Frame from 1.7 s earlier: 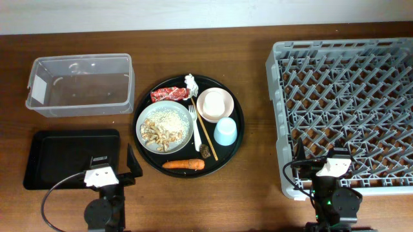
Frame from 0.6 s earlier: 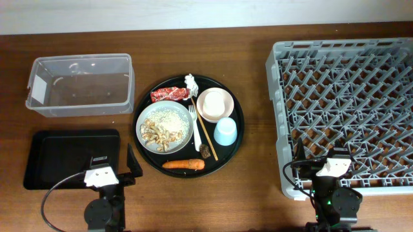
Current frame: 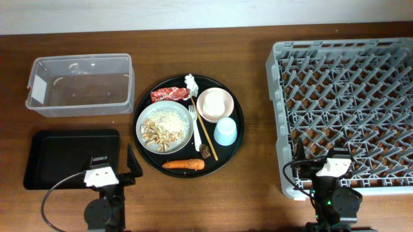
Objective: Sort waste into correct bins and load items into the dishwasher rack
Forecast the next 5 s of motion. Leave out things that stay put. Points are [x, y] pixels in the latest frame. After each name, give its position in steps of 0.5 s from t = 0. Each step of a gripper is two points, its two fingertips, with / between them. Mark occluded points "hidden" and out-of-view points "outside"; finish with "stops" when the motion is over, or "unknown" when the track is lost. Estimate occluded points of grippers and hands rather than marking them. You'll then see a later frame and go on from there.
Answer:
robot's left gripper: [94, 151]/[128, 145] [149, 149]/[174, 166] [149, 140]/[174, 148] [164, 156]/[192, 159] [172, 141]/[205, 143] [173, 131]/[193, 135] [177, 134]/[192, 137] [177, 137]/[191, 141] [182, 138]/[189, 140] [178, 135]/[190, 138] [185, 134]/[192, 136]

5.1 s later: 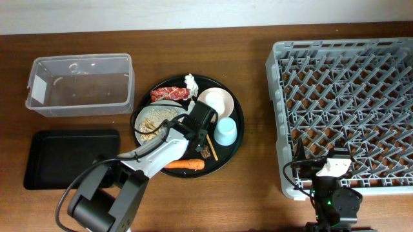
grey plate: [163, 126] [163, 126] [164, 125] [165, 124] [165, 123] [148, 131] [131, 139] [106, 146] [90, 145] [83, 143] [81, 140]
rice and peanut shells: [161, 129] [161, 129] [161, 128] [162, 127] [162, 126] [146, 134] [129, 142] [106, 151] [88, 158] [82, 162] [82, 163]
robot's left gripper: [185, 134]/[192, 136] [187, 136]/[192, 137] [189, 135]/[189, 135] [190, 128]/[190, 128] [190, 128]/[190, 128] [185, 129]/[185, 129] [163, 132]/[163, 132] [134, 128]/[134, 128] [107, 122]/[107, 122] [90, 122]/[90, 122] [75, 124]/[75, 124]

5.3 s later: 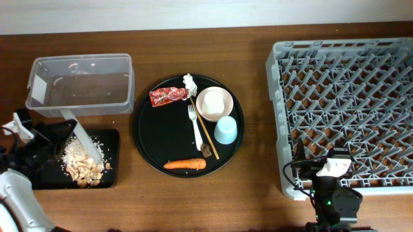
grey plate: [81, 137] [84, 140] [72, 138] [73, 138] [93, 135] [121, 131] [149, 128] [163, 127] [166, 129] stops
robot's left gripper: [76, 122]/[76, 122] [77, 124]/[77, 124] [62, 125]/[62, 125] [60, 126]/[60, 126] [62, 126]/[62, 126] [113, 111]/[113, 111] [182, 124]/[182, 124] [189, 123]/[189, 123] [188, 123]/[192, 124] [184, 129]/[188, 129] [196, 144]/[207, 147]

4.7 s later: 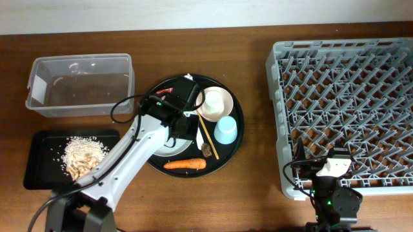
grey plate: [167, 130] [167, 130] [166, 130] [166, 130] [166, 130] [166, 130] [166, 130] [163, 137] [159, 144] stops
orange carrot: [186, 164] [186, 164] [186, 164] [186, 164] hidden hidden hidden [188, 168] [188, 168] [178, 151] [133, 138]
round black tray: [189, 126] [189, 126] [189, 126] [189, 126] [189, 126] [189, 126] [188, 126] [185, 129] [177, 133] stops
red wrapper: [168, 96] [168, 96] [168, 96] [168, 96] [168, 96] [168, 96] [167, 96] [157, 104] [146, 113] stops
crumpled white tissue: [190, 85] [190, 85] [190, 85] [190, 85] [190, 85] [190, 85] [189, 85] [177, 89] [163, 95] stops
pink bowl: [214, 104] [214, 104] [214, 104] [214, 104] [214, 104] [214, 104] [214, 103] [206, 102] [194, 103] stops
white cup: [214, 102] [214, 102] [214, 102] [214, 102] [214, 102] [214, 102] [213, 102] [205, 101] [193, 102] stops
light blue cup: [226, 130] [226, 130] [226, 130] [226, 130] [226, 130] [226, 130] [226, 130] [223, 125] [216, 122] stops
white plastic fork: [196, 128] [196, 128] [196, 128] [196, 128] [196, 128] [196, 128] [196, 128] [192, 129] [187, 131] stops
wooden chopstick: [205, 128] [205, 128] [205, 128] [205, 128] [205, 128] [205, 128] [205, 128] [201, 128] [194, 129] stops
robot's left gripper: [179, 128]/[190, 130] [199, 149]/[211, 153] [183, 152]/[199, 158] [183, 155]/[196, 162] [185, 161]/[197, 169] [188, 162]/[199, 172] [186, 162]/[196, 172] [189, 163]/[194, 169] [189, 165]/[193, 170] [193, 153]/[198, 157] [128, 136]/[135, 134]

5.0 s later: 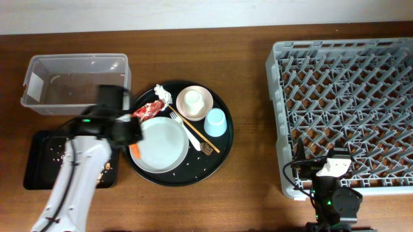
orange carrot: [133, 138] [103, 153] [83, 162] hidden [83, 162] stops
robot's left gripper: [128, 136]/[135, 134] [78, 160]/[81, 154] [74, 172]/[84, 145] [103, 136]/[117, 123] [192, 142]/[209, 143] [200, 148]/[216, 152] [198, 144]/[214, 148] [199, 144]/[213, 148] [201, 145]/[210, 148] [200, 157]/[214, 158] [196, 158]/[210, 155]

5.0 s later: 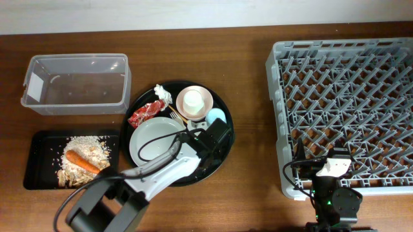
robot's left gripper: [196, 158]/[210, 155] [197, 157]/[210, 154] [200, 155]/[211, 152] [200, 157]/[206, 155] [187, 155]/[194, 153] [108, 146]/[113, 140] [84, 157]/[93, 141] [135, 124]/[156, 119] [149, 112]/[182, 117] [159, 126]/[190, 131] [166, 110]/[190, 115]

